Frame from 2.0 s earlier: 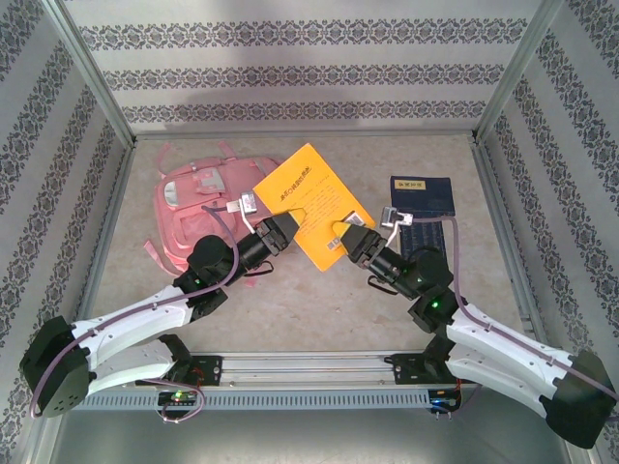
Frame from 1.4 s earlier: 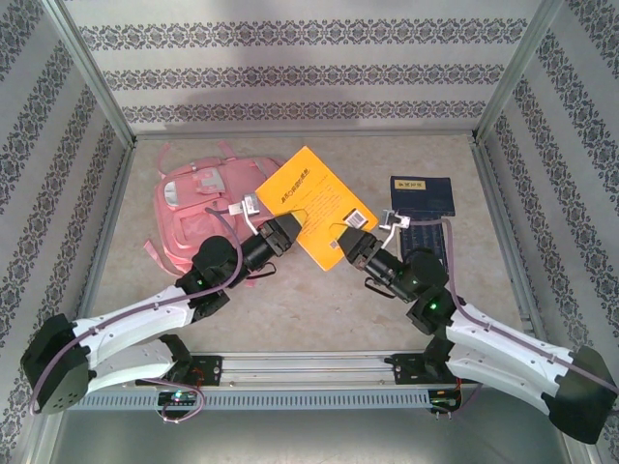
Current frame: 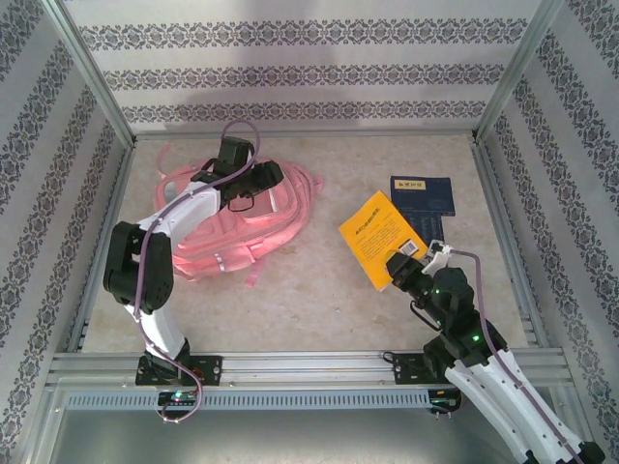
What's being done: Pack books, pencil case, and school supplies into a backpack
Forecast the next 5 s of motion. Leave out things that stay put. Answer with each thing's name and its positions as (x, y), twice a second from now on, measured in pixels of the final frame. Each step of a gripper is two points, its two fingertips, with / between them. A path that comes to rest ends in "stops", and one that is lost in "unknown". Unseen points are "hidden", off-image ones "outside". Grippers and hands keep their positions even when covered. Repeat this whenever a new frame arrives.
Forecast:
yellow book: (383, 241) (378, 248) (379, 247) (391, 250) (410, 245) (411, 240) (401, 239) (413, 232) (386, 237) (341, 228) hidden
pink backpack: (233, 216) (233, 216) (235, 215) (253, 218) (304, 228) (302, 233) (288, 227) (296, 221) (296, 216) (301, 220) (304, 222)
pale gray-green pencil case: hidden hidden hidden hidden hidden (299, 261) (286, 258) (302, 253) (313, 248) (319, 253) (322, 256)
robot's left gripper: (268, 182)/(283, 174) (275, 180)/(283, 176) (278, 186)/(285, 182) (301, 185)/(301, 185) (339, 228)/(340, 228) (315, 194)/(315, 194) (304, 175)/(304, 175) (294, 163)/(294, 163) (293, 165)/(294, 165) (297, 167)/(297, 167) (299, 169)/(299, 169)
robot's right gripper: (386, 255)/(388, 256) (381, 261)/(383, 262) (382, 260)/(385, 262) (393, 258)/(397, 260) (407, 257)/(412, 259) (403, 250)/(408, 251) (398, 250)/(402, 250) (418, 246)/(422, 246) (390, 248)/(394, 248) (337, 233)/(339, 236) (307, 226)/(309, 228)

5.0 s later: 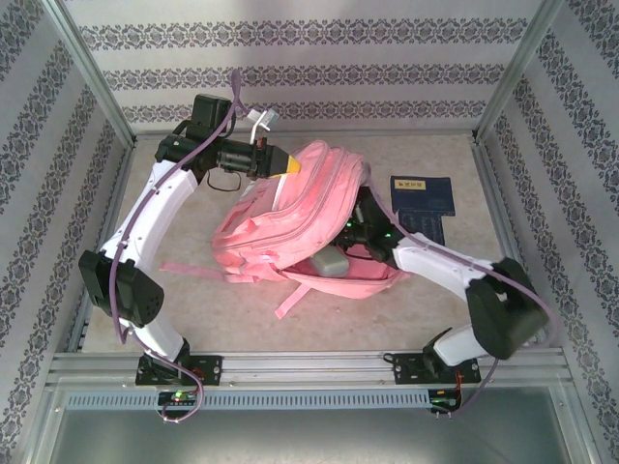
pink backpack: (304, 222) (300, 218) (291, 214) (268, 218) (253, 221) stops
navy book with barcode: (423, 242) (423, 242) (423, 242) (423, 242) (417, 243) (404, 247) (396, 249) (396, 249) (397, 247) (393, 238) (382, 218)
pale gray-green pencil case: (322, 256) (319, 250) (309, 245) hidden hidden hidden hidden hidden hidden hidden hidden
robot's left gripper: (299, 169)/(299, 169) (292, 165)/(292, 165) (274, 173)/(275, 173) (278, 198)/(278, 198) (300, 191)/(317, 191) (344, 208)/(360, 203) (361, 221)/(377, 217) (366, 240)/(382, 234) (378, 239)/(388, 233) (387, 235)/(389, 234) (382, 217)/(383, 216)
robot's right gripper: (306, 225)/(309, 228) (304, 204)/(324, 214) (358, 216)/(384, 223) (392, 225)/(422, 232) (418, 218)/(445, 234) (389, 221)/(415, 235) (402, 227)/(424, 245) (397, 232)/(417, 250) (398, 232)/(415, 250) (399, 232)/(415, 250) (406, 219)/(430, 241)

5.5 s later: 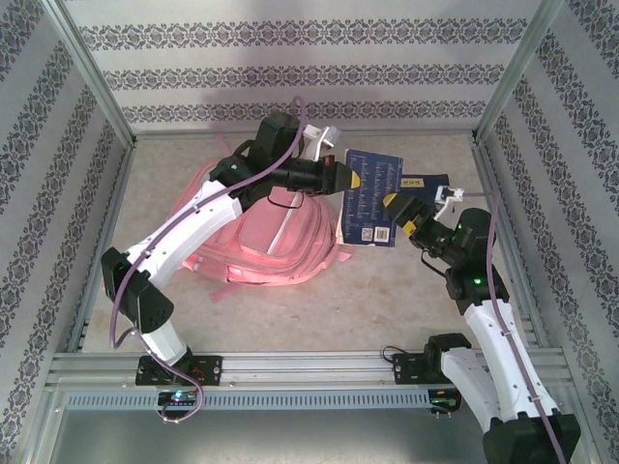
navy book with barcode: (370, 198) (367, 206) (364, 215) (353, 215) (325, 222) (319, 221) (304, 200) (300, 188) (321, 193) (341, 197) (359, 207)
robot's left gripper: (358, 185)/(359, 185) (344, 193)/(347, 192) (311, 199)/(330, 199) (293, 217)/(312, 211) (305, 221)/(314, 219) (304, 220)/(304, 220) (289, 203)/(289, 203) (285, 193)/(285, 192) (288, 194)/(288, 194) (288, 202)/(292, 198) (282, 211)/(302, 210)
robot's right gripper: (383, 200)/(394, 214) (362, 212)/(364, 213) (365, 216)/(366, 217) (359, 217)/(360, 217) (323, 227)/(324, 227) (323, 225)/(324, 225) (333, 225)/(341, 224) (326, 218)/(329, 218) (317, 203)/(319, 204) (319, 203)/(320, 204) (376, 222)/(378, 223)

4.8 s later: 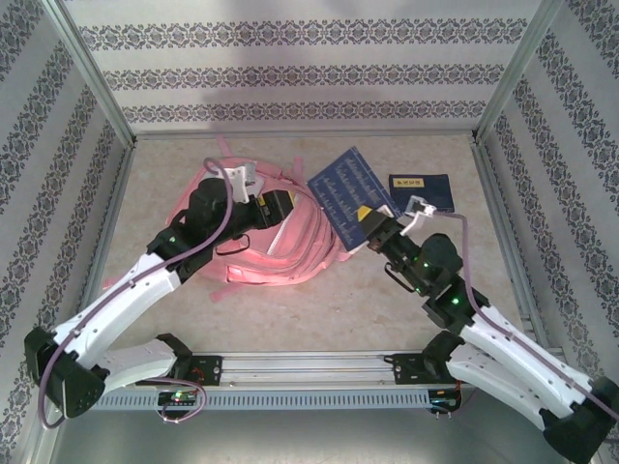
pink backpack: (253, 221) (253, 221) (253, 221) (253, 221) (254, 221) (256, 222) (263, 226) (264, 229) (274, 237) (286, 245) (287, 245)
navy book with barcode: (354, 199) (367, 220) (377, 238) (375, 243) (374, 246) (372, 246) (379, 245) (358, 254) (341, 251) (327, 244) (309, 229)
pale gray-green pencil case: hidden hidden hidden hidden hidden hidden (283, 253) (283, 258) (288, 267) (294, 276) (297, 277)
robot's left gripper: (277, 202)/(295, 199) (290, 218)/(310, 218) (289, 219)/(308, 220) (282, 213)/(302, 213) (295, 222)/(303, 222) (301, 225)/(301, 225) (294, 195)/(294, 195) (275, 183)/(276, 183) (279, 185)/(279, 185) stops
robot's right gripper: (359, 210)/(360, 211) (378, 236)/(381, 237) (379, 245)/(381, 246) (376, 249)/(378, 250) (374, 252)/(377, 253) (373, 250)/(375, 252) (383, 251)/(385, 252) (362, 259)/(364, 260) (351, 256)/(352, 257) (330, 248)/(331, 250) (311, 224)/(313, 227)

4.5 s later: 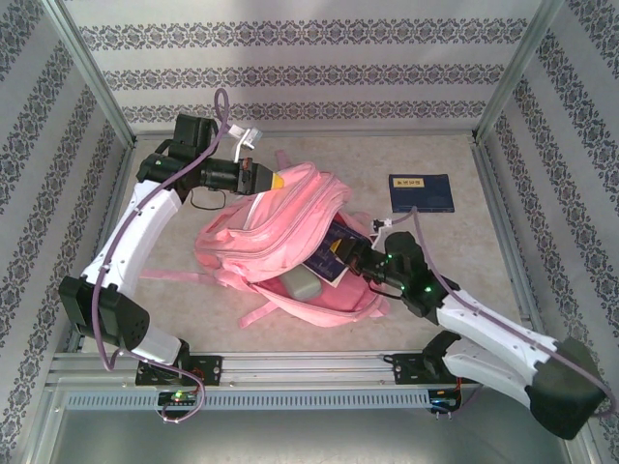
pink backpack: (286, 245) (287, 245) (288, 240) (283, 234) (274, 229) (257, 226) (256, 225) (248, 221) stops
navy book with barcode: (327, 244) (309, 229) hidden hidden hidden hidden hidden hidden hidden hidden hidden
navy book with yellow label: (422, 193) (422, 193) (422, 193) (422, 193) (422, 193) (422, 193) (422, 193) (418, 196) (407, 209) (395, 228) (383, 246)
pale gray-green pencil case: (294, 276) (297, 277) (300, 273) (296, 264) (292, 257) hidden hidden hidden hidden hidden hidden
robot's left gripper: (282, 183)/(283, 183) (284, 186)/(284, 186) (283, 184)/(283, 184) (277, 181)/(278, 181) (278, 185)/(278, 185) (282, 200)/(282, 200) (280, 200)/(281, 200) (263, 194)/(266, 193) (257, 193)/(262, 191) (267, 192)/(277, 189) (357, 210)/(372, 210)
robot's right gripper: (330, 248)/(332, 250) (311, 225)/(313, 227) (289, 206)/(307, 221) (318, 226)/(340, 234) (378, 214)/(406, 223) (380, 157)/(401, 165) (380, 171)/(399, 179) (377, 184)/(394, 196) (368, 205)/(385, 216) (354, 245)/(372, 256) (399, 222)/(413, 239)

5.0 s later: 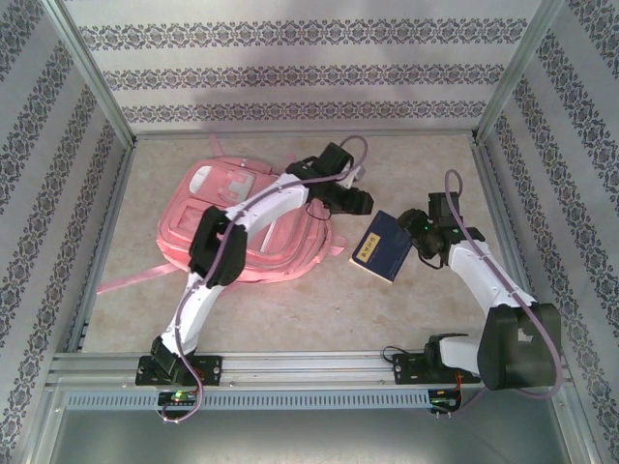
navy book with yellow label: (383, 246) (383, 246) (385, 246) (386, 246) (383, 236) (379, 219) (368, 211) (360, 209) (355, 207) (354, 214) (357, 218)
robot's left gripper: (357, 211)/(372, 211) (364, 230)/(379, 229) (370, 236)/(384, 234) (382, 234)/(389, 232) (385, 232)/(385, 232) (377, 207)/(377, 207) (373, 199)/(373, 199) (370, 191)/(370, 191) (363, 193)/(364, 193) (355, 201)/(356, 201) (321, 205)/(337, 201)
robot's right gripper: (399, 222)/(414, 240) (399, 239)/(412, 256) (400, 246)/(407, 256) (401, 249)/(406, 256) (397, 242)/(406, 256) (395, 222)/(412, 246) (378, 200)/(381, 218) (372, 199)/(374, 215) (360, 200)/(359, 213) (363, 218)/(363, 219) (369, 217)/(369, 218)

